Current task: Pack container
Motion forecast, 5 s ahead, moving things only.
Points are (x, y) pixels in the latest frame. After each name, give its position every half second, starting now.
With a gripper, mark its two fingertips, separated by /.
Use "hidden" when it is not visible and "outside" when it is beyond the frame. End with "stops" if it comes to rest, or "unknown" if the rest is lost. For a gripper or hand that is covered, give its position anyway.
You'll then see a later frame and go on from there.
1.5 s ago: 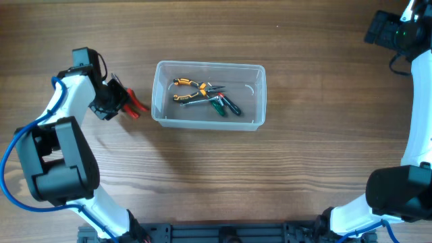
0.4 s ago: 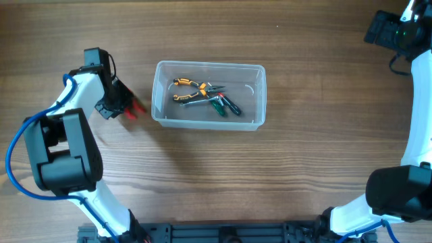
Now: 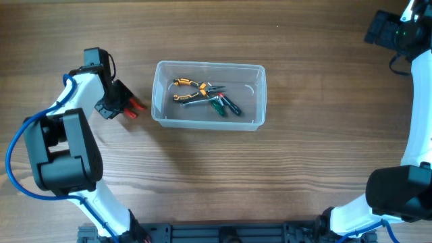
red-handled snips: (128, 99) (159, 85) (190, 70) (214, 95) (213, 110) (213, 111) (213, 110) (213, 110) stops
robot's left gripper: (123, 108)/(125, 107) (100, 62)/(101, 62) (178, 65)/(179, 65) (203, 93)/(203, 93) (204, 106)/(204, 108) (202, 94)/(208, 109) (124, 26)/(154, 29) (95, 32)/(132, 22) stops
robot's right gripper: (376, 29)/(418, 40) (376, 29)/(418, 40) (376, 29)/(418, 40) (376, 29)/(418, 40) (376, 29)/(418, 40) (376, 29)/(418, 40) (376, 29)/(418, 40) (376, 29)/(418, 40) (377, 22)/(421, 32) (407, 67)/outside (336, 103)/(375, 105)

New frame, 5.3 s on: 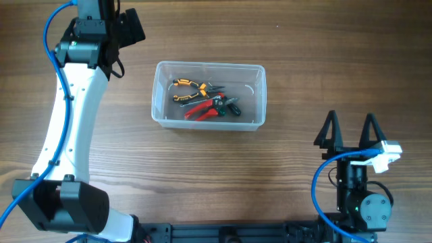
robot's left gripper: (94, 32)/(132, 22) (94, 32)/(131, 22) (94, 32)/(131, 22) (94, 32)/(132, 22) (91, 27)/(129, 16) outside/(16, 59) (54, 116)/(89, 97) (91, 135)/(117, 119) (99, 139)/(125, 125) (101, 141)/(132, 129) (98, 138)/(135, 133)
robot's right gripper: (333, 111)/(368, 114) (321, 117)/(356, 119) (314, 122)/(347, 124) stops

